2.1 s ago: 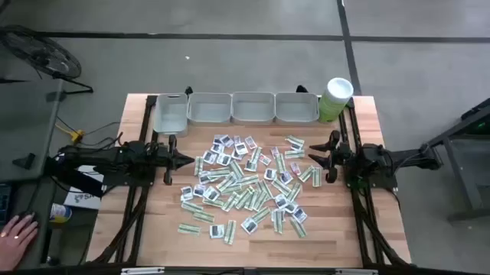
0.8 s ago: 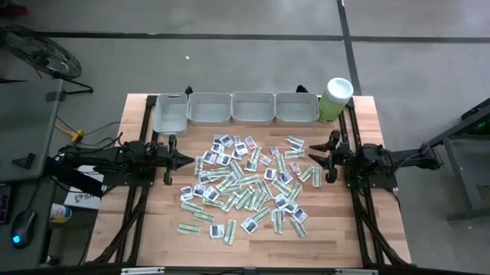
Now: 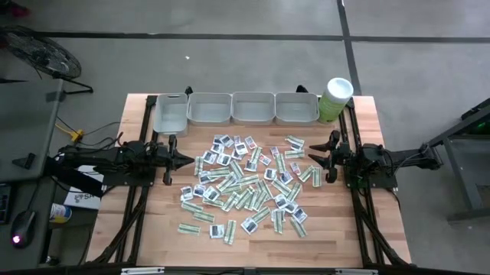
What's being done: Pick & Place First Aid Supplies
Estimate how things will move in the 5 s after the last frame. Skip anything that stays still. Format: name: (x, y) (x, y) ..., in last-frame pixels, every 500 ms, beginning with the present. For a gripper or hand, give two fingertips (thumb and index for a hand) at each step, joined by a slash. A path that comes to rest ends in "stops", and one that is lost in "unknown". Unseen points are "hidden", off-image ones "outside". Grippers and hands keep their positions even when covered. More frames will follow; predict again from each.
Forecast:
robot's right gripper: (308, 155)/(309, 148) (308, 155)/(309, 148) (312, 151)/(313, 144) (317, 121)/(322, 117) (311, 127)/(316, 127) (308, 142)/(312, 144) (305, 144)/(310, 147) (299, 142)/(304, 145) stops

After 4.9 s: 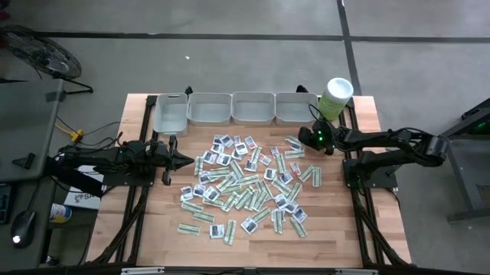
green wrapped bandage: (295, 141) (296, 141) (291, 138) (282, 128) (292, 110) (298, 109) hidden (289, 115) stops
robot's right gripper: (301, 142)/(304, 143) (303, 142)/(303, 142) (296, 137)/(296, 137) (286, 125)/(286, 125) (295, 109)/(295, 109) (296, 108)/(296, 108) (296, 111)/(296, 111) (292, 112)/(296, 113) (296, 132)/(302, 134) (300, 141)/(306, 142) (297, 143)/(303, 143)

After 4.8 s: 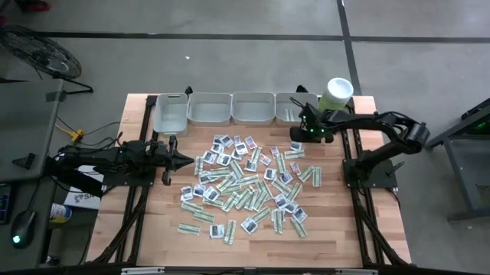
square white and blue packet: (296, 145) (296, 145) (296, 145) (294, 143) (289, 139) (285, 136) (280, 133) (276, 132) (270, 125) (262, 110) (263, 109)
green wrapped bandage: (294, 154) (294, 154) (293, 155) (291, 154) (287, 153) (283, 151) (280, 149) (280, 153) stops
hand on the right: outside outside outside outside outside outside outside outside outside (307, 273)/(325, 273) (295, 273)/(315, 271)
robot's right gripper: (298, 142)/(304, 142) (298, 143)/(303, 143) (300, 144)/(300, 144) (296, 139)/(296, 139) (292, 135)/(292, 135) (286, 133)/(286, 133) (285, 130)/(285, 130) (282, 131)/(282, 131) (276, 122)/(276, 122) (265, 106)/(265, 106) (268, 105)/(268, 105)

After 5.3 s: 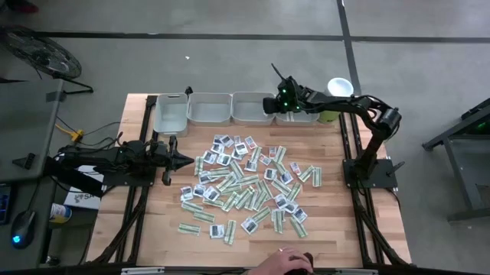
green wrapped bandage: (279, 155) (279, 155) (279, 155) (279, 155) (279, 155) (279, 155) (278, 154) (277, 154) (278, 152) (276, 147) (285, 126)
hand on the right: (291, 273)/(312, 270) (291, 273)/(313, 271) (305, 273)/(323, 273) outside outside outside outside outside outside outside outside
robot's right gripper: (270, 107)/(270, 107) (269, 109)/(271, 109) (276, 113)/(280, 111) (280, 134)/(281, 130) (283, 150)/(283, 146) (282, 149)/(283, 144) (280, 152)/(281, 147) (282, 152)/(282, 151) (283, 151)/(283, 151) (278, 144)/(278, 144) (284, 124)/(284, 124)

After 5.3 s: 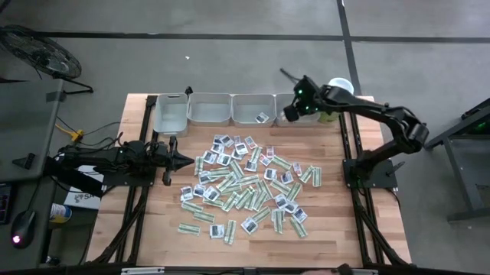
robot's right gripper: (298, 108)/(298, 108) (302, 105)/(302, 105) (296, 107)/(299, 107) (286, 113)/(291, 111) (297, 146)/(300, 140) (312, 172)/(315, 166) (306, 184)/(309, 179) (304, 179)/(308, 174) (303, 178)/(306, 173) (301, 181)/(305, 176) (303, 182)/(306, 178)

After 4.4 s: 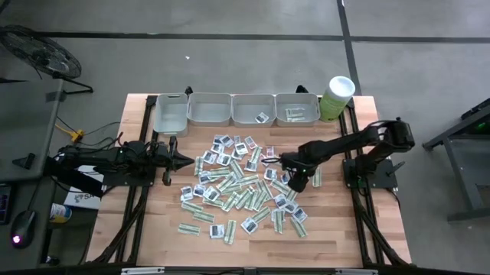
green wrapped bandage: (307, 173) (308, 173) (305, 171) (303, 170) hidden hidden hidden hidden (296, 115) stops
robot's right gripper: (302, 180)/(305, 175) (302, 182)/(306, 177) (304, 181)/(305, 181) (302, 169)/(302, 168) (296, 131)/(296, 131) (293, 117)/(293, 117) (289, 118)/(289, 118) (289, 121)/(289, 116) (299, 136)/(301, 130) (312, 174)/(315, 168) (319, 180)/(325, 178)

